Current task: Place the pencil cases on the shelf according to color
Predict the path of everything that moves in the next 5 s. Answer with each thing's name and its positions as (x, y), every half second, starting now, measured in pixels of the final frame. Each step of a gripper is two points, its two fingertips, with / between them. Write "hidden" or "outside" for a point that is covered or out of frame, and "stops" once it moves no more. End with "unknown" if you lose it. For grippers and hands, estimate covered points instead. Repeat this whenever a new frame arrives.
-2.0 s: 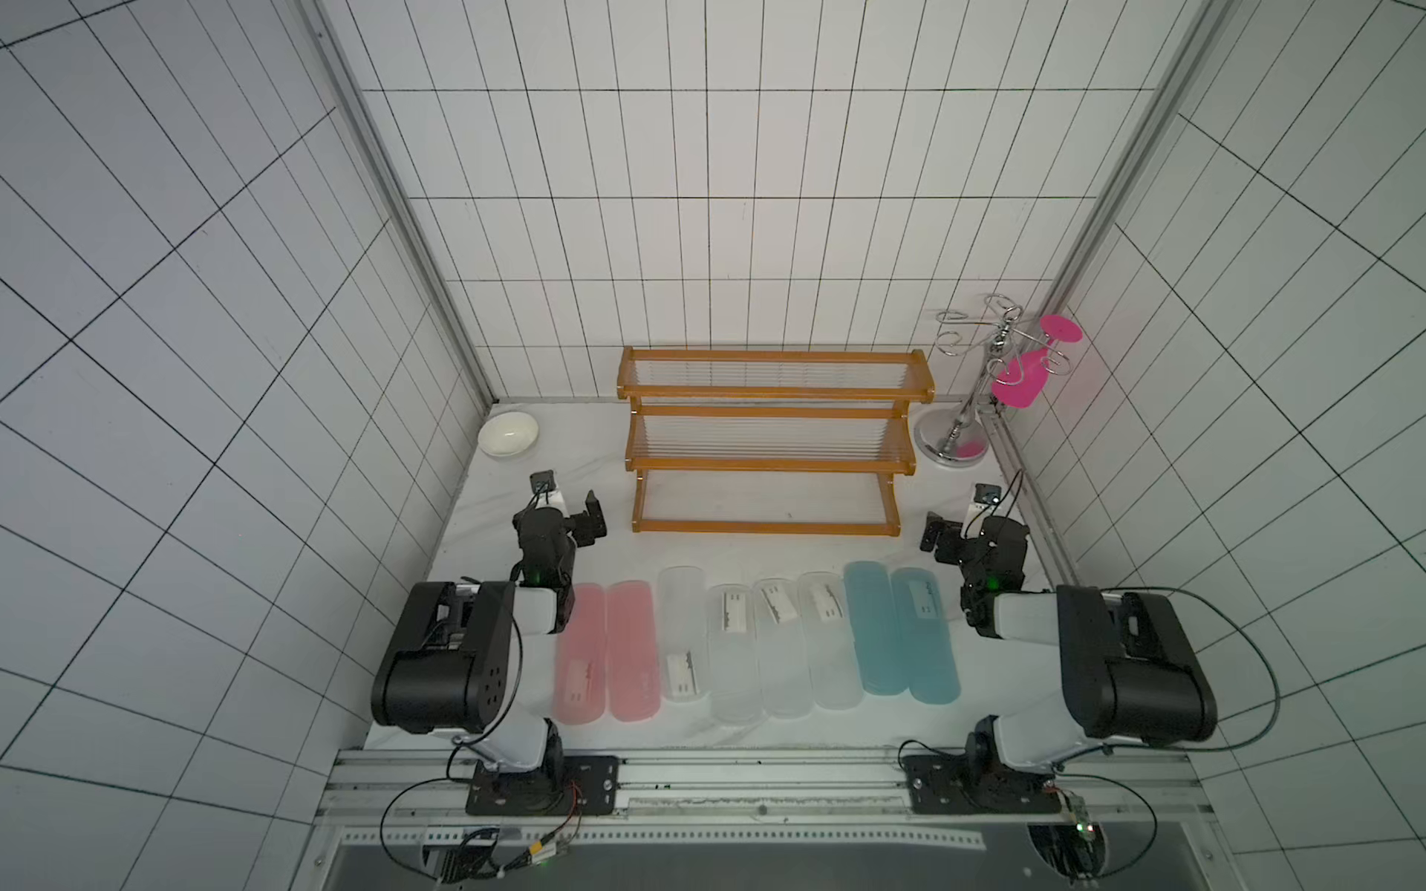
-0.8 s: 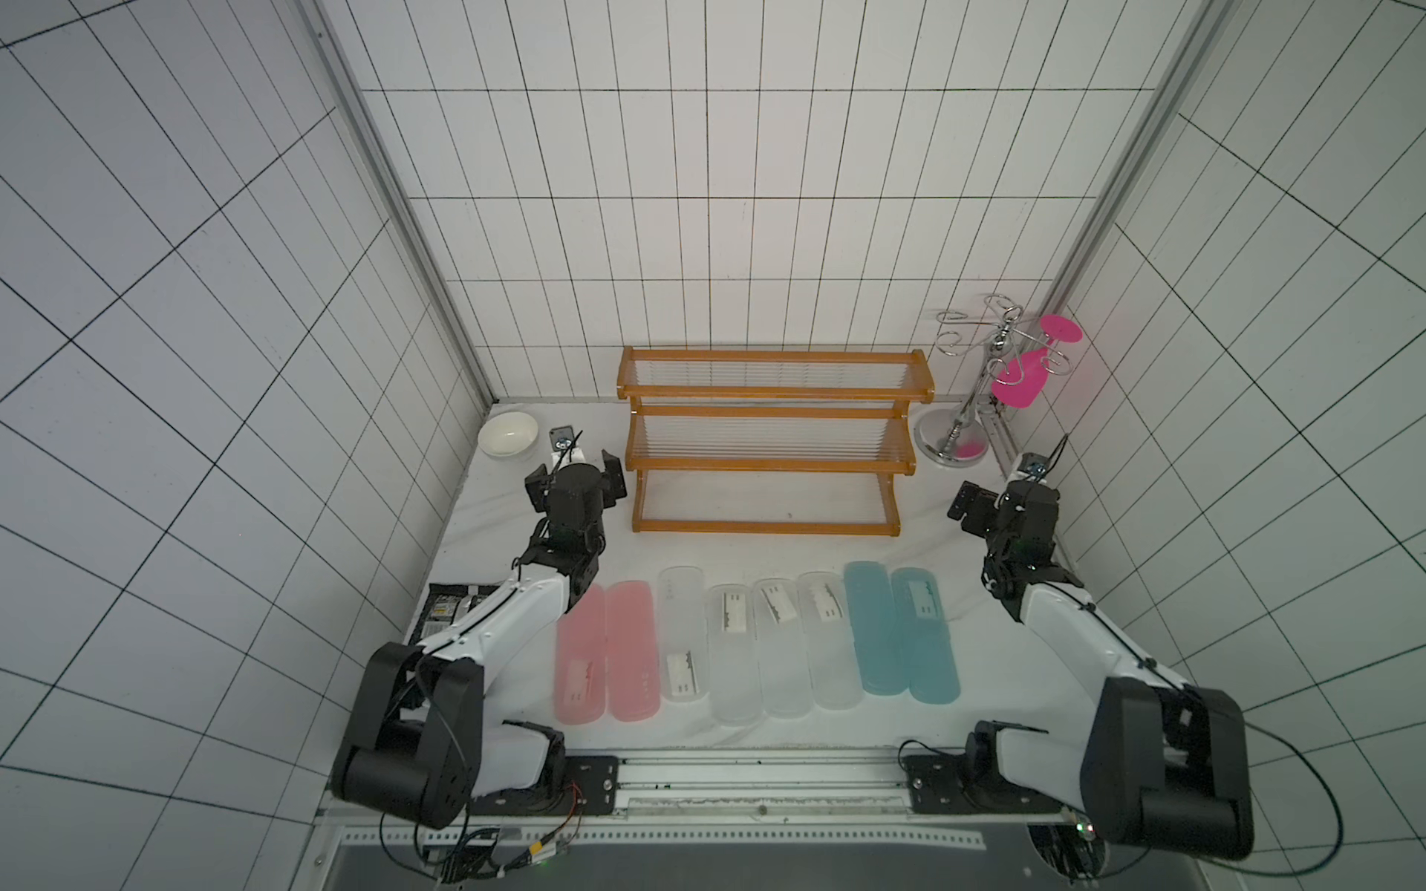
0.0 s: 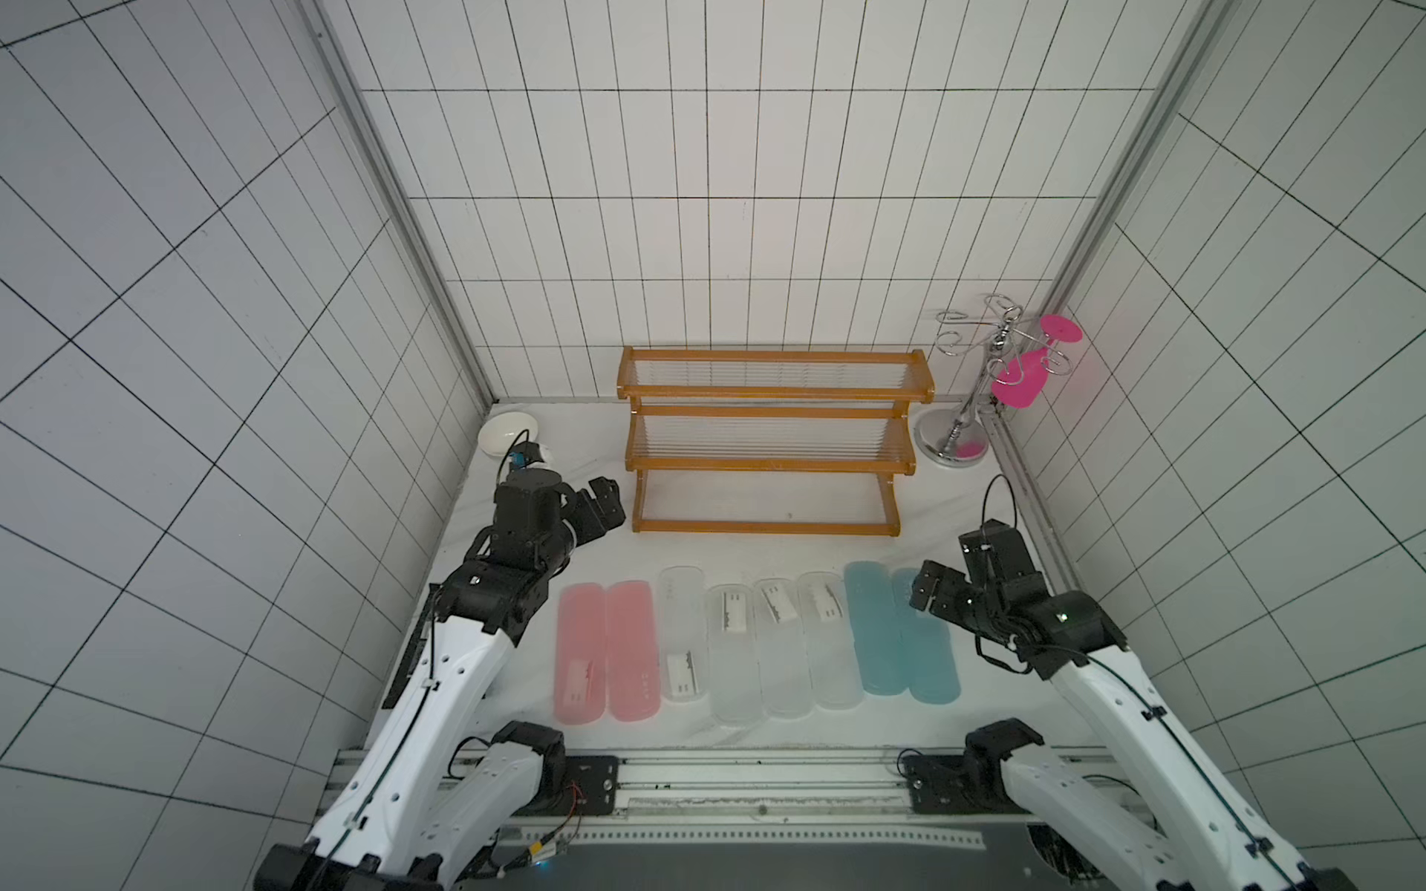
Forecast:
robot's left gripper: (561, 509)/(615, 485) (587, 528)/(637, 506) (597, 532)/(646, 511) (607, 535)/(655, 514) (611, 538)/(659, 517) (609, 542)/(657, 522) (614, 543)/(661, 523) stops
robot's right gripper: (916, 582)/(975, 606) (910, 623)/(972, 651) (907, 632)/(965, 662) (907, 630)/(965, 659) (921, 599)/(977, 630) (909, 623)/(968, 649) (909, 627)/(968, 653) (909, 618)/(962, 640) (903, 604)/(961, 627) (908, 634)/(966, 658) (903, 634)/(951, 654)

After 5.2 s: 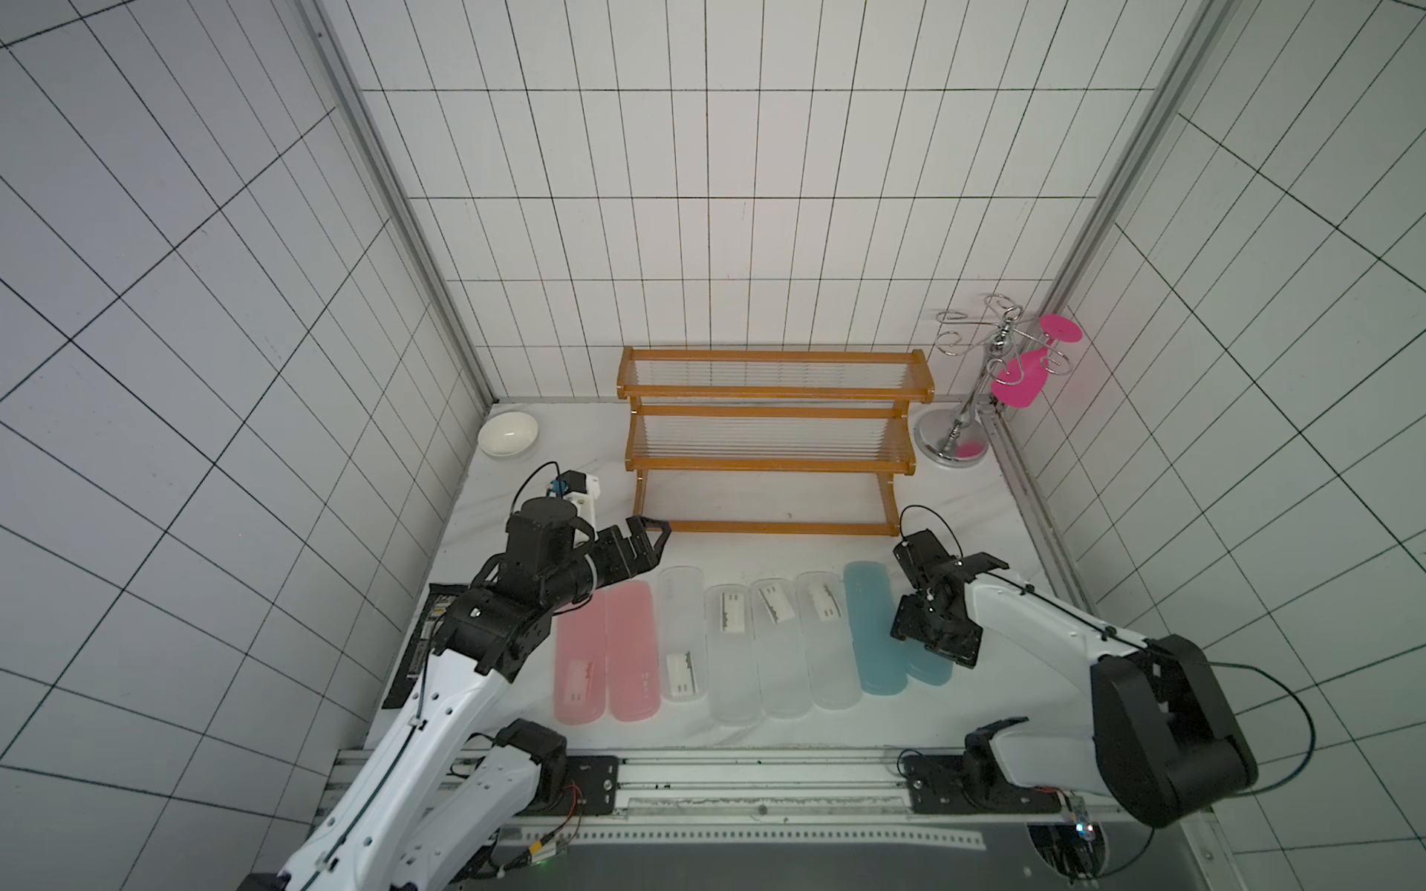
blue pencil case with label: (925, 621) (925, 615) (906, 574) (895, 495) (899, 415) (896, 377) (889, 371) stops
robot's left gripper: (622, 545)/(669, 528) (621, 541)/(667, 522) (623, 532)/(669, 512) (627, 488)/(676, 470) (638, 468)/(688, 451) (642, 474)/(691, 457) (640, 491)/(688, 475) (636, 492)/(685, 475) (632, 500)/(681, 483) (614, 513)/(666, 499) (580, 533)/(637, 524)
robot's right gripper: (905, 636)/(952, 655) (911, 629)/(960, 647) (885, 607)/(936, 613) (871, 527)/(925, 526) (889, 439)/(944, 438) (872, 396)/(922, 395) (872, 399)/(923, 399) (871, 382)/(921, 384) (858, 382)/(918, 386) (913, 384)/(982, 394) (897, 531)/(960, 538)

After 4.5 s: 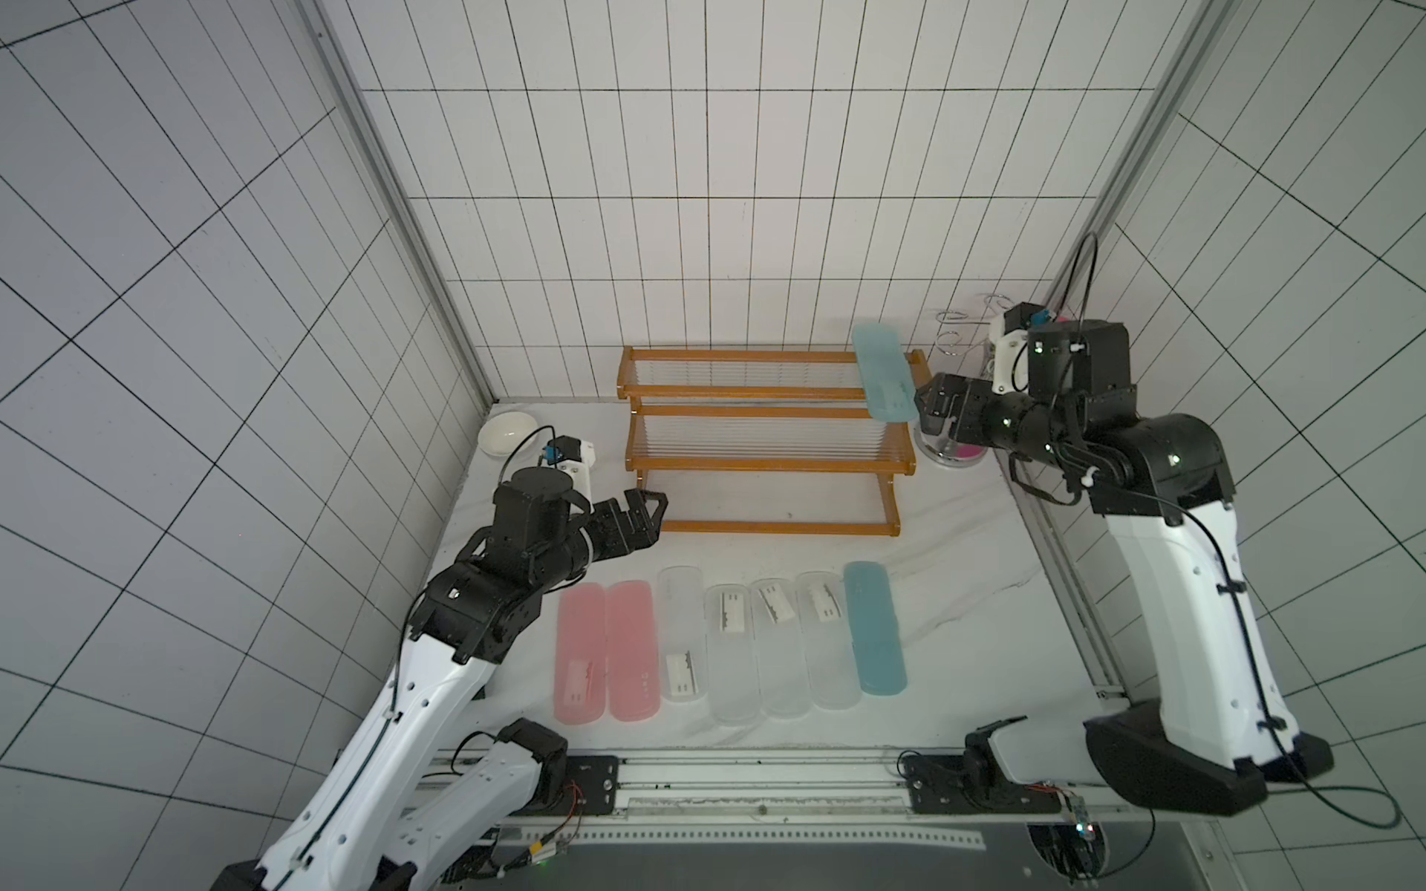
robot's left gripper: (612, 513)/(666, 500) (580, 535)/(637, 526) stops
robot's right gripper: (918, 393)/(986, 404) (896, 538)/(958, 545) (878, 603)/(938, 612) (861, 648)/(919, 659) (852, 646)/(911, 658) (863, 641)/(920, 659) (863, 643)/(921, 657) (878, 631)/(936, 650) (885, 618)/(945, 633) (873, 639)/(932, 654) (863, 644)/(920, 656)

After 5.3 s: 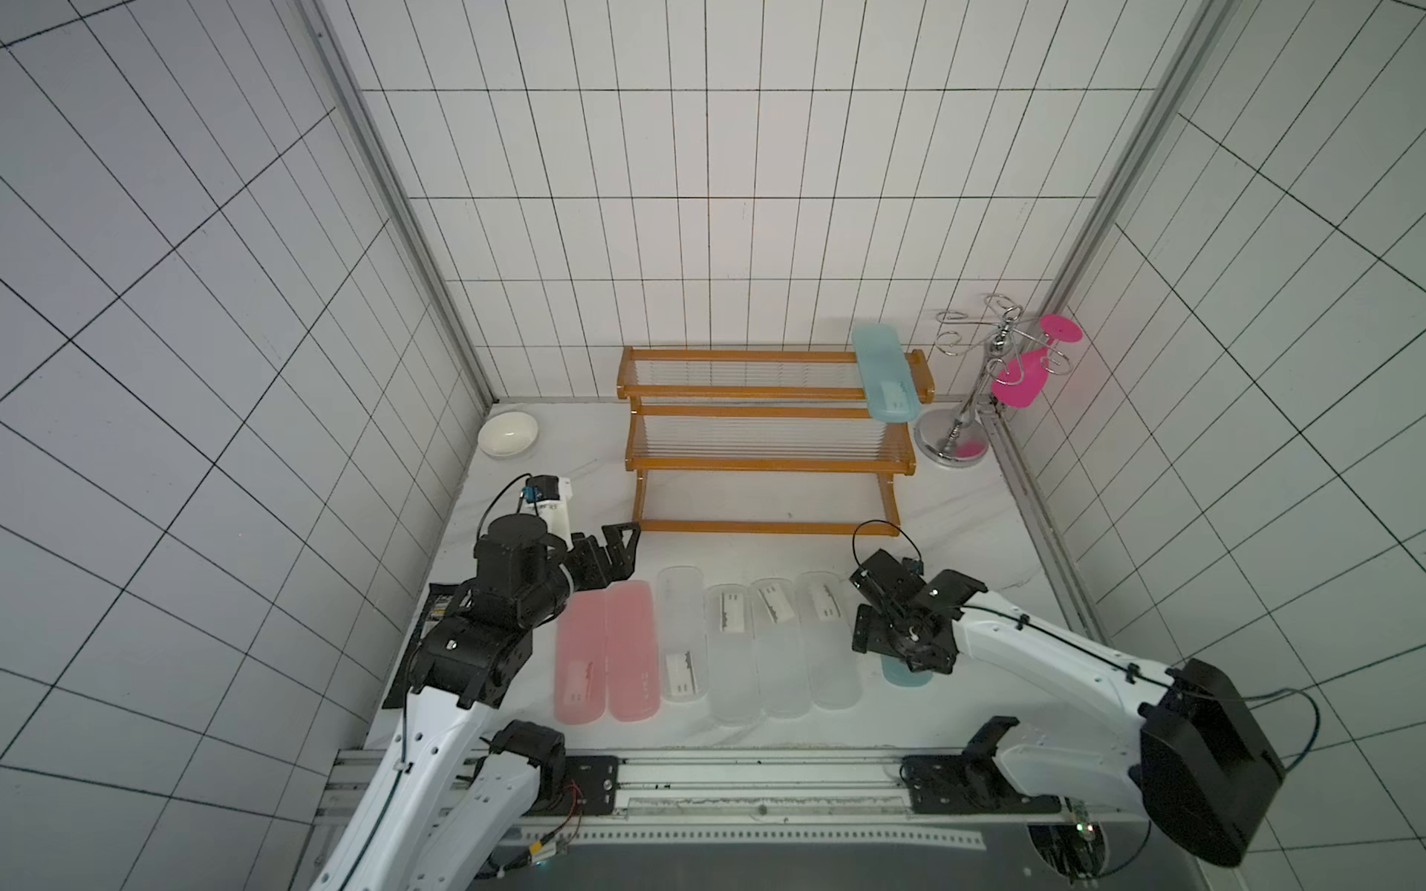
plain blue pencil case: (900, 621) (900, 621) (897, 621) (884, 619) (879, 617) (864, 596) (844, 551) (825, 421) (816, 355) (809, 368) (809, 370)
robot's left gripper: (585, 536)/(638, 527) (587, 537)/(640, 528) (586, 537)/(638, 527) (586, 537)/(637, 527) (586, 537)/(638, 527) (585, 537)/(637, 527) (584, 480)/(635, 468) (600, 444)/(651, 432) (606, 452)/(656, 442) stops
robot's right gripper: (864, 640)/(922, 654) (895, 634)/(956, 652) (864, 642)/(921, 656) (860, 641)/(917, 655) (858, 647)/(911, 660) (873, 652)/(922, 661) (822, 611)/(873, 605) (806, 461)/(859, 459) (798, 391)/(845, 389) (792, 393)/(844, 393) (800, 376)/(859, 380)

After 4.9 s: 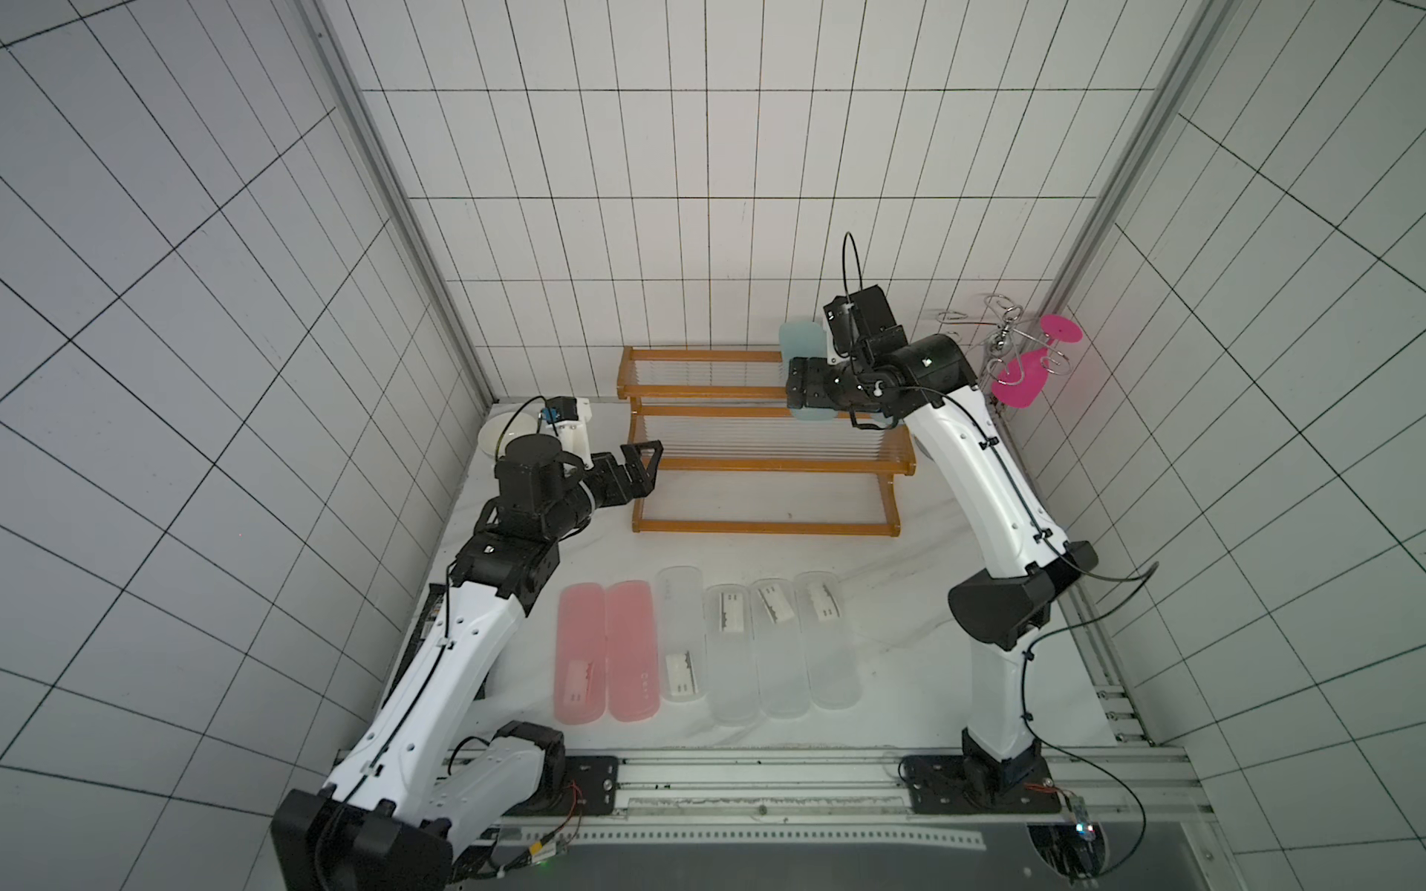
robot's left gripper: (612, 455)/(660, 446) (617, 505)/(663, 494) (604, 555)/(658, 545) stops
robot's right gripper: (791, 385)/(846, 388) (855, 437)/(913, 439) (846, 587)/(897, 584) (827, 641)/(877, 641) (805, 652)/(855, 651) (799, 657)/(850, 654) (831, 643)/(884, 648) (805, 656)/(857, 653) (825, 650)/(878, 655) (838, 666)/(893, 670) (829, 685)/(886, 689)

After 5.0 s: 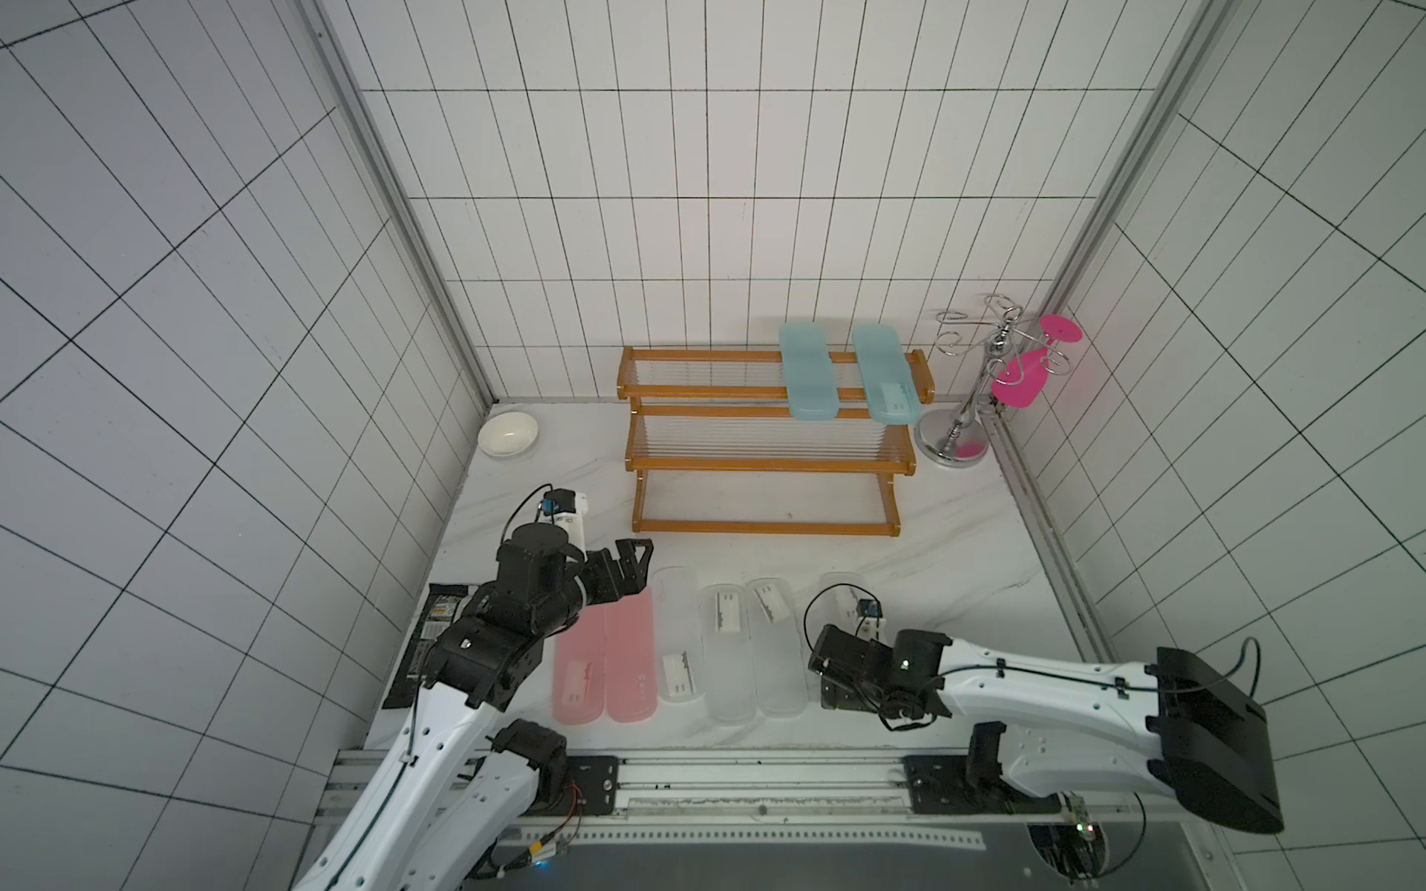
clear pencil case with label: (849, 642) (844, 639) (844, 639) (844, 639) (847, 639) (856, 634) (858, 591) (850, 518) (844, 483) (839, 458) (840, 445)
robot's left gripper: (599, 554)/(651, 545) (599, 555)/(651, 545) (600, 555)/(652, 545) (602, 555)/(653, 546) (602, 556)/(654, 546) (601, 555)/(652, 546) (605, 516)/(655, 504) (618, 484)/(669, 475) stops
robot's right gripper: (829, 685)/(886, 689) (827, 688)/(885, 694) (826, 685)/(884, 692) (822, 688)/(878, 695) (825, 689)/(878, 695) (843, 690)/(892, 695) (838, 642)/(889, 644) (842, 565)/(891, 566) (834, 514)/(879, 514) (821, 485)/(864, 486) (823, 477)/(865, 478)

